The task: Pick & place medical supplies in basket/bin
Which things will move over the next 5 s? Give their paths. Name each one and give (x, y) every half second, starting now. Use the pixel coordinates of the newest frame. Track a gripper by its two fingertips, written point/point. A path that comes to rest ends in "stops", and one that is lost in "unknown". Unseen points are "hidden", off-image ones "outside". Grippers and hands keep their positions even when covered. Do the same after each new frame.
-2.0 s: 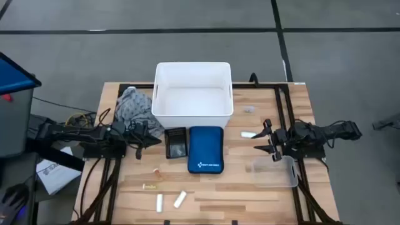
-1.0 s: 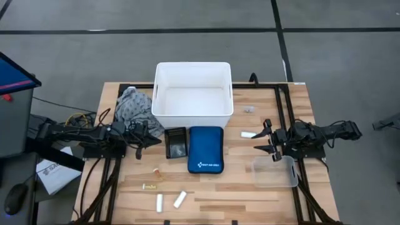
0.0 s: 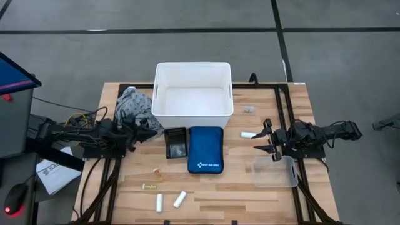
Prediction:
gray patterned cloth: (138, 115) (138, 115) (138, 115) (138, 115) (138, 115) (138, 115) (138, 115) (138, 115) (138, 115) (139, 114) (127, 89)
robot's left gripper: (158, 132)/(158, 132) (125, 100)/(125, 100) (115, 57)/(126, 62) (79, 52)/(91, 48) (128, 40)/(139, 41) (122, 40)/(132, 38) (126, 77)/(135, 77) (121, 93)/(129, 92) (131, 112)/(137, 107) (134, 105)/(134, 105) (121, 83)/(121, 83)
robot's right gripper: (253, 146)/(251, 137) (255, 139)/(254, 130) (272, 124)/(270, 115) (275, 120)/(271, 113) (276, 119)/(271, 113) (277, 119)/(272, 113) (277, 119)/(271, 113) stops

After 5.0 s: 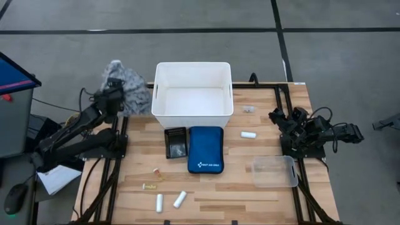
gray patterned cloth: (127, 89) (123, 58) (168, 53) (196, 88) (192, 104) stops
robot's left gripper: (121, 83)/(121, 83) (119, 56)/(119, 56) (161, 56)/(161, 56) (189, 79)/(189, 79) (188, 85)/(189, 87) (181, 105)/(178, 110) (143, 182)/(139, 188) (147, 185)/(142, 193) (159, 173)/(155, 179) (163, 175)/(159, 181) (163, 175)/(159, 181)
robot's right gripper: (274, 119)/(268, 114) (273, 119)/(268, 114) (273, 120)/(268, 114) (277, 118)/(271, 113) (289, 114)/(281, 109) (292, 112)/(284, 107) (300, 111)/(291, 106) stops

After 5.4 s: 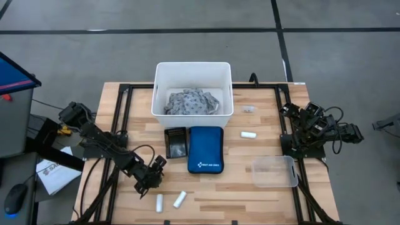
robot's left gripper: (164, 176)/(159, 181) (165, 177)/(163, 180) (173, 169)/(171, 173) (184, 143)/(183, 147) (186, 140)/(186, 145) (176, 154)/(173, 162) (156, 187)/(151, 195) (159, 185)/(157, 192) (158, 184)/(157, 191) (156, 183)/(155, 189) (157, 182)/(156, 186)

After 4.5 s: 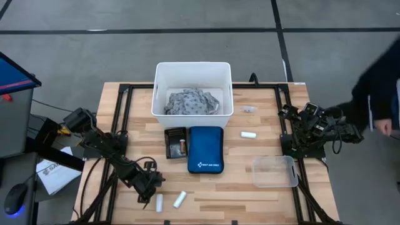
robot's left gripper: (156, 183)/(155, 189) (157, 182)/(156, 186) (180, 149)/(180, 153) (184, 140)/(184, 147) (184, 140)/(183, 149) (180, 135)/(180, 146) (180, 134)/(180, 146) (179, 130)/(180, 142) stops
robot's right gripper: (300, 112)/(290, 107) (300, 112)/(290, 107) (299, 112)/(290, 108) (299, 112)/(289, 108) (284, 112)/(276, 108) (266, 119)/(268, 113) (258, 115)/(261, 106) (252, 106)/(253, 98) (253, 108)/(253, 100) (251, 114)/(251, 106) (250, 112)/(250, 107)

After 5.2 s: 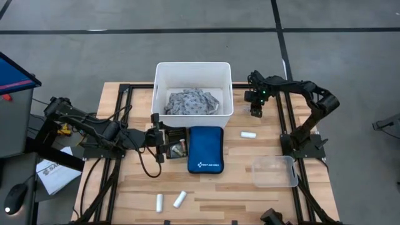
small clear plastic bottle: (249, 109) (254, 116) (244, 137) (222, 145) (206, 155) (195, 156) (191, 156) (189, 155) (167, 160) (174, 149) (176, 141)
robot's left gripper: (179, 129)/(180, 141) (178, 132)/(179, 143) (181, 132)/(181, 144) (201, 142)/(197, 155) (204, 149)/(199, 161) (202, 152)/(196, 164) (201, 155)/(196, 164) (198, 154)/(195, 161) (174, 158)/(172, 165) (177, 146)/(177, 152) (178, 137)/(179, 143)
robot's right gripper: (251, 111)/(251, 108) (254, 120)/(255, 117) (246, 140)/(245, 137) (223, 151)/(222, 147) (209, 161)/(207, 157) (201, 161)/(198, 157) (197, 160)/(195, 155) (198, 160)/(194, 153) (209, 161)/(205, 152) (229, 161)/(227, 152) (243, 152)/(244, 141)

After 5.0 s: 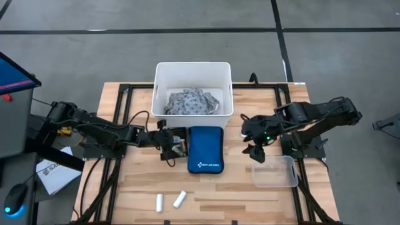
white gauze roll: (249, 135) (249, 135) (249, 135) (249, 135) (249, 135) (249, 134) (255, 137) (270, 157) (273, 165) (274, 170) (274, 174)
robot's left gripper: (178, 137)/(179, 143) (181, 135)/(182, 145) (184, 136)/(183, 147) (184, 135)/(184, 146) (184, 133)/(184, 145) (184, 133)/(184, 145) (184, 134)/(185, 145) (184, 135)/(184, 147) (184, 134)/(184, 146) (184, 134)/(184, 146) (172, 162)/(169, 173)
robot's right gripper: (243, 152)/(244, 141) (251, 148)/(254, 138) (253, 144)/(254, 135) (248, 139)/(249, 132) (246, 137)/(250, 131) (250, 139)/(253, 134) (254, 140)/(255, 139) (272, 162)/(273, 161) (280, 176)/(281, 175) (277, 178)/(283, 175) (264, 188)/(271, 186)

